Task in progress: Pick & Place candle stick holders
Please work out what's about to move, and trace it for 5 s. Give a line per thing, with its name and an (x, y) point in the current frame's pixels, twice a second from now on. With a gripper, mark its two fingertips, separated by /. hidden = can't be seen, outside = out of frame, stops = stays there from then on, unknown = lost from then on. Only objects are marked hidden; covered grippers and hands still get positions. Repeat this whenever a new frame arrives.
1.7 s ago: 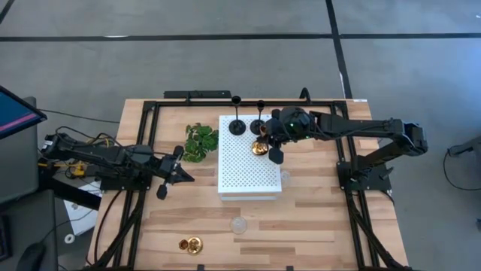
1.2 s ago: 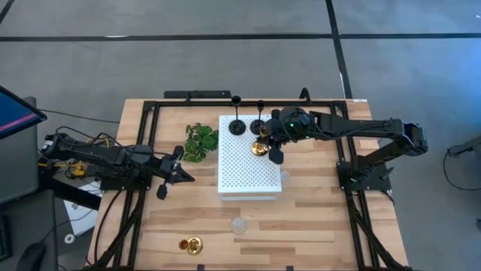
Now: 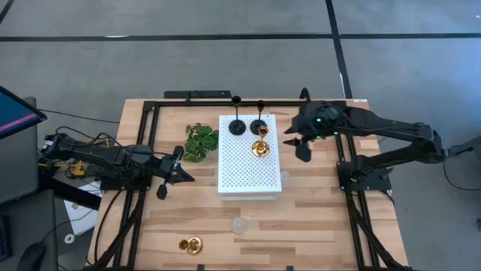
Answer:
robot's left gripper: (195, 180)/(195, 180) (195, 180)/(195, 180) (195, 180)/(195, 180) (187, 193)/(187, 194) (180, 205)/(180, 205) (180, 221)/(180, 221) (179, 226)/(178, 226) (182, 226)/(182, 227) (187, 227)/(181, 232) (197, 237)/(189, 245) (192, 244)/(186, 249)
robot's right gripper: (284, 143)/(284, 134) (292, 135)/(293, 134) (292, 139)/(292, 139) (291, 138)/(291, 138) (290, 142)/(290, 142) stops

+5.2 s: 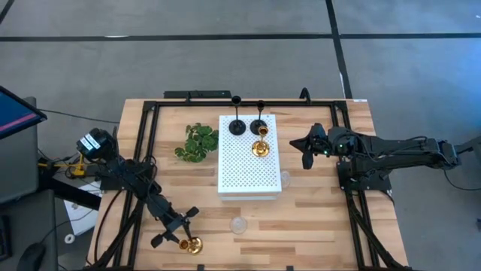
gold candlestick holder: (191, 245) (191, 245) (192, 245) (194, 240) (196, 222) (205, 188) (223, 148) (238, 139) stops
robot's left gripper: (192, 245)/(186, 249) (197, 247)/(191, 252) (197, 248)/(192, 253) (197, 247)/(197, 248) (202, 222)/(201, 223) (212, 194)/(212, 195) (229, 146)/(229, 147) (243, 139)/(243, 139) (244, 138)/(244, 139) (243, 140)/(243, 141) (241, 141)/(242, 143)

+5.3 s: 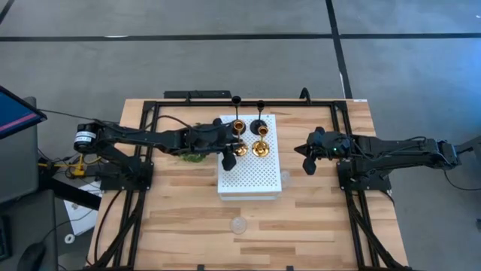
robot's left gripper: (242, 141)/(243, 144) (239, 137)/(242, 145) (221, 145)/(222, 154) (215, 162)/(215, 162) (215, 170)/(215, 170) (214, 176)/(214, 176) stops
robot's right gripper: (294, 149)/(294, 149) (295, 149)/(295, 149) (296, 151)/(296, 151) (296, 154)/(296, 154) (299, 178)/(299, 178) (301, 174)/(301, 174) (302, 183)/(302, 183) (302, 186)/(302, 186) (297, 179)/(297, 179) (292, 180)/(292, 180) (289, 183)/(289, 173)

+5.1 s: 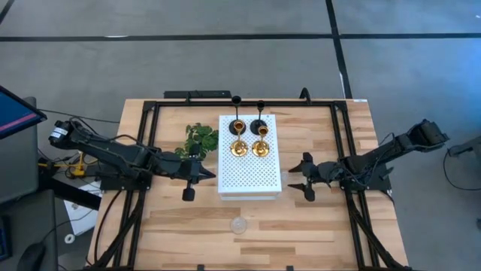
clear glass candlestick holder: (283, 179) (283, 179) (283, 179) (285, 179) (291, 176) (288, 172) (282, 169) (277, 165) (271, 167) (265, 169) (262, 170)
robot's right gripper: (287, 185)/(287, 173) (282, 183)/(283, 170) (279, 182)/(280, 171) (280, 181)/(280, 176) (287, 179)/(287, 173) (297, 168)/(298, 162) (294, 162)/(294, 155) (274, 166)/(275, 159) (260, 170)/(261, 163) stops

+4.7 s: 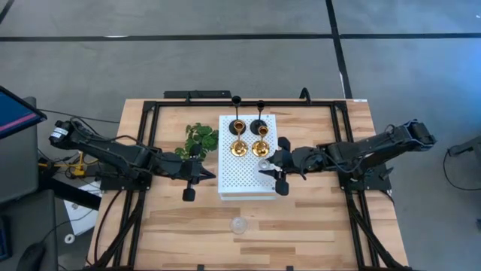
robot's left gripper: (215, 176)/(215, 177) (215, 176)/(215, 177) (214, 177)/(214, 177) (214, 177)/(214, 177) (214, 177)/(214, 177) (214, 177)/(214, 177) (214, 177)/(214, 177) (214, 177)/(214, 177) (215, 193)/(215, 193) (214, 210)/(214, 210) (219, 215)/(219, 215)
robot's right gripper: (260, 171)/(260, 164) (255, 173)/(255, 166) (256, 173)/(257, 166) (257, 173)/(258, 166) (260, 173)/(261, 161) (264, 168)/(264, 153) (279, 161)/(279, 155) (286, 165)/(286, 165) (293, 169)/(293, 168) stops

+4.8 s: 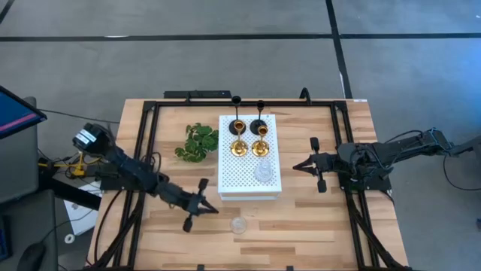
robot's left gripper: (218, 214)/(218, 214) (225, 229)/(225, 229) (221, 228)/(221, 228) (225, 227)/(225, 227) (227, 233)/(227, 234) (230, 228)/(230, 236) (232, 219)/(234, 235) (238, 214)/(240, 230) (239, 212)/(242, 228) (240, 215)/(241, 225) (234, 229)/(234, 236)

